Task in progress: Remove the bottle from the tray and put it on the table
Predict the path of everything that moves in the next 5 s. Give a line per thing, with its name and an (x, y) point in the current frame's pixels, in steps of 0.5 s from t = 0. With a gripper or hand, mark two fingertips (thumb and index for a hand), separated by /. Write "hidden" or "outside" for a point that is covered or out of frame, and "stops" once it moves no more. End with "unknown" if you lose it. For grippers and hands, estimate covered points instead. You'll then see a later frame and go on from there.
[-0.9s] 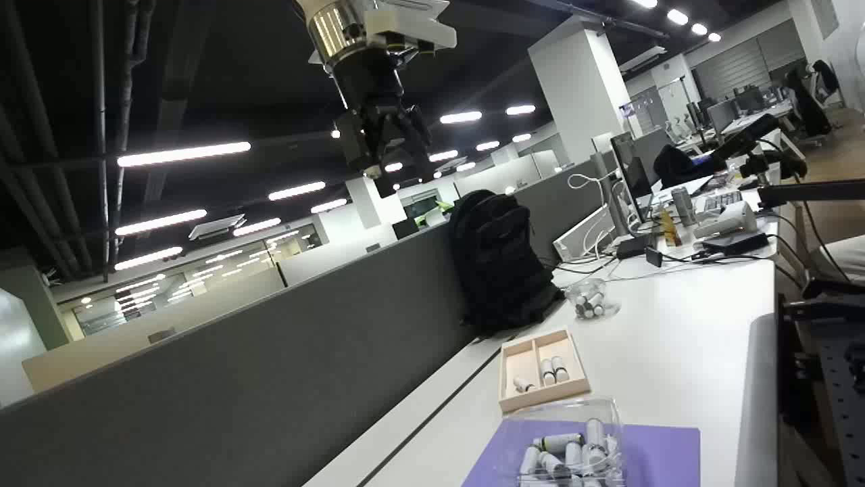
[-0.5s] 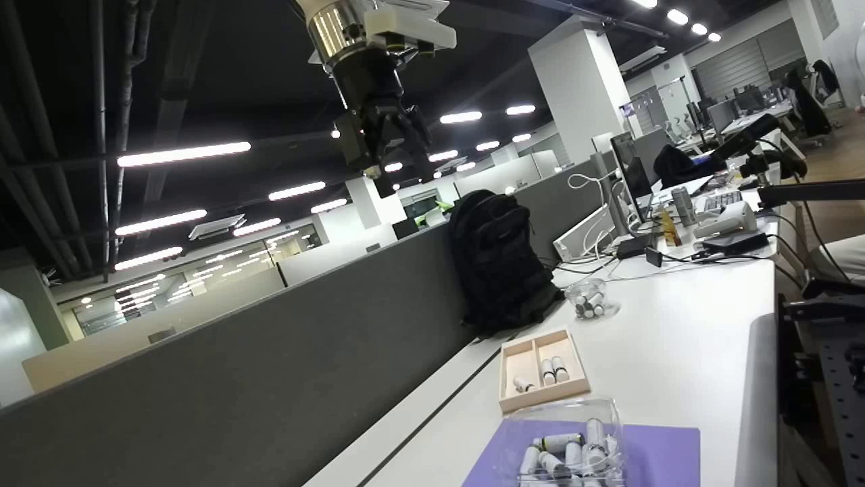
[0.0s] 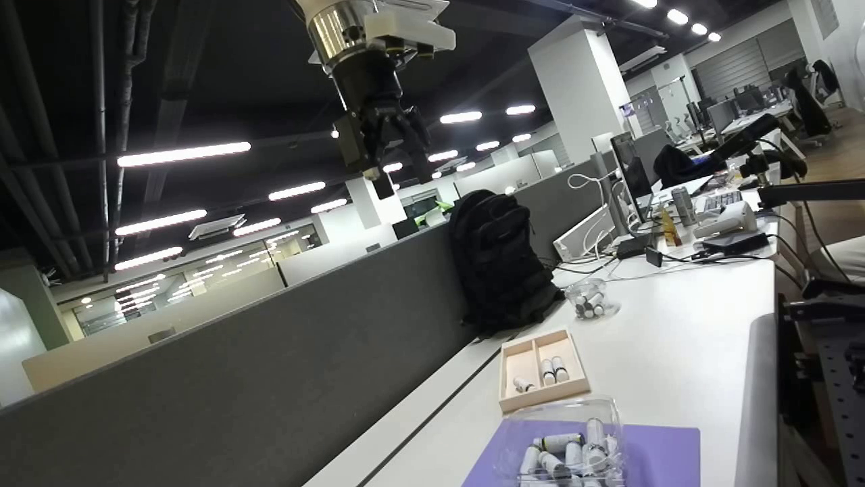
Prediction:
human hand: outside (841, 172)/(830, 179) (847, 147)/(835, 156) (850, 141)/(837, 151) (832, 167)/(821, 176) (824, 173)/(814, 182) (843, 147)/(831, 157) (827, 156)/(815, 165) (818, 162)/(806, 170) (826, 161)/(813, 168) (833, 162)/(820, 168)
gripper: (424, 183)/(388, 197) (446, 226)/(414, 248) (481, 297)/(449, 319) (493, 310)/(461, 332) (557, 319)/(526, 342) (583, 330)/(551, 350) (575, 340)/(543, 359) (579, 344)/(550, 366) (568, 345)/(545, 368) (558, 348)/(545, 372) (551, 349)/(548, 372)

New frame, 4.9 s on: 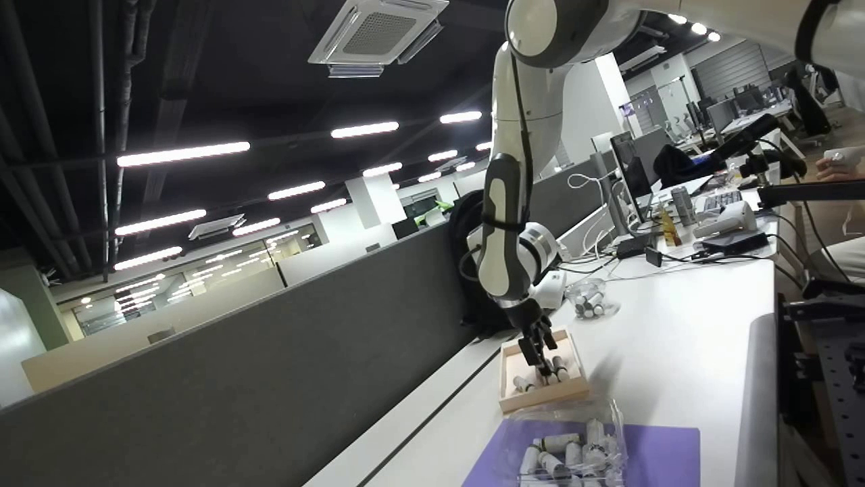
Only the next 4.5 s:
small white bottle: (560, 369) (561, 369) (561, 369) (558, 369) (556, 369) (558, 367) (571, 361) (584, 355) (594, 358) (599, 371)
human hand: (830, 161)/(818, 166) (840, 163)/(828, 170) (845, 158)/(834, 165) (843, 151)/(832, 157) (842, 143)/(830, 150) (841, 138)/(828, 145) outside outside outside outside
gripper: (552, 348)/(547, 372) (550, 350)/(549, 372) (555, 360)/(546, 383) (560, 363)/(547, 385) (557, 367)/(549, 379) (552, 363)/(548, 369) (555, 342)/(550, 349) (591, 341)/(585, 348) (606, 360)/(599, 367) (613, 358)/(594, 376)

